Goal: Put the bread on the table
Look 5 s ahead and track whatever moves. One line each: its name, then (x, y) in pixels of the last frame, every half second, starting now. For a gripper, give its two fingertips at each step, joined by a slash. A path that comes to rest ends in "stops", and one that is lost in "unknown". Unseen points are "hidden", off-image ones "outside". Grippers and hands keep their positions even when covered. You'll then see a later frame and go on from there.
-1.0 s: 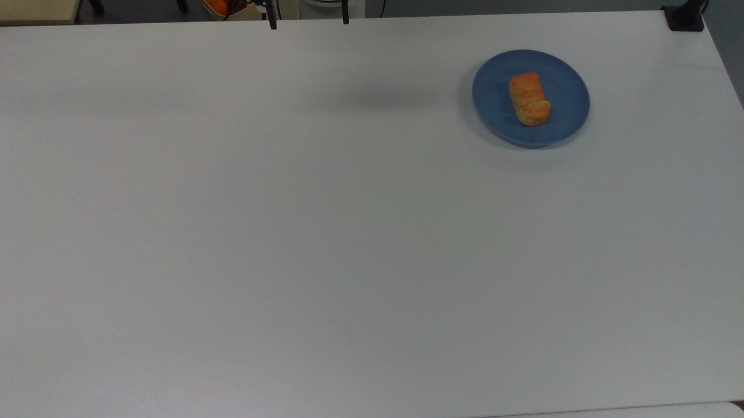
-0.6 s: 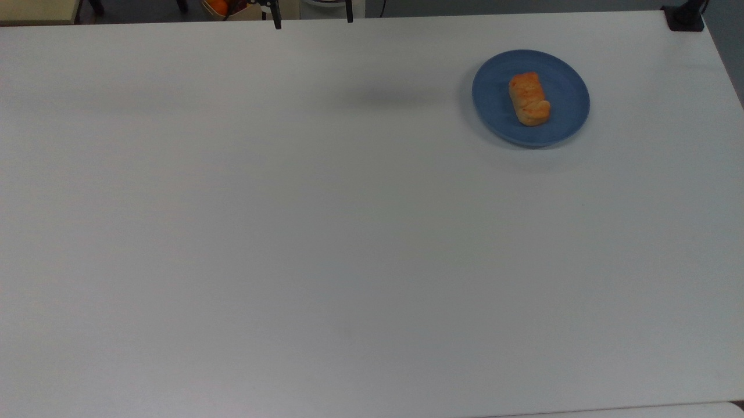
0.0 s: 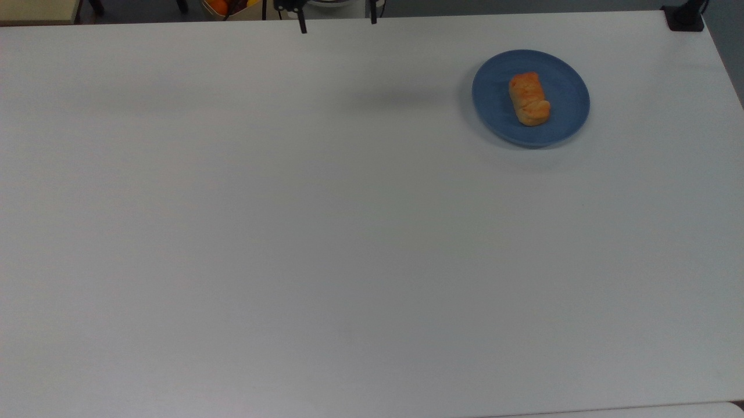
golden bread roll: (529, 99) (529, 99) (529, 99) (529, 99) (529, 99) (529, 99) (529, 99) (525, 102) (521, 109) (543, 111) (558, 141)
black robot gripper: (303, 33)/(374, 23) (361, 26)/(426, 9) (423, 32)/(483, 17) (471, 52)/(527, 41) (502, 71)/(552, 66) (510, 89)/(558, 85) (510, 98)/(550, 93) (511, 103)/(537, 96) (511, 107)/(530, 102) (531, 110)/(553, 103) (544, 140)/(569, 131)

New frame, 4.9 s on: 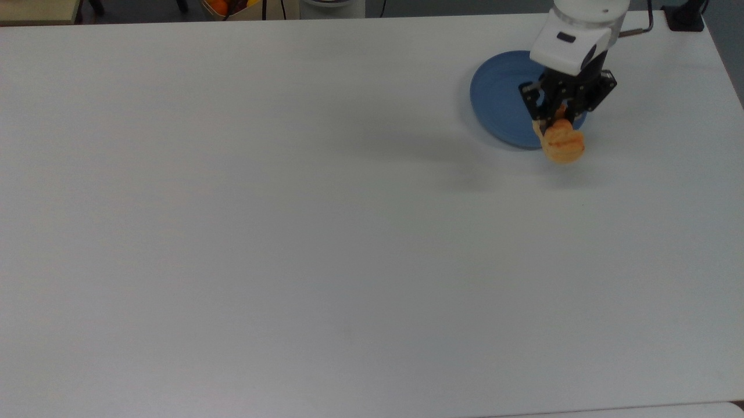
golden bread roll: (558, 132) (555, 205) (553, 234) (551, 243) (545, 250) stops
black robot gripper: (544, 131)/(570, 123) (540, 206)/(564, 196) (536, 237)/(559, 226) (533, 243)/(564, 233) (518, 233)/(575, 223) (502, 203)/(564, 196) (460, 112)/(527, 112) outside outside outside outside

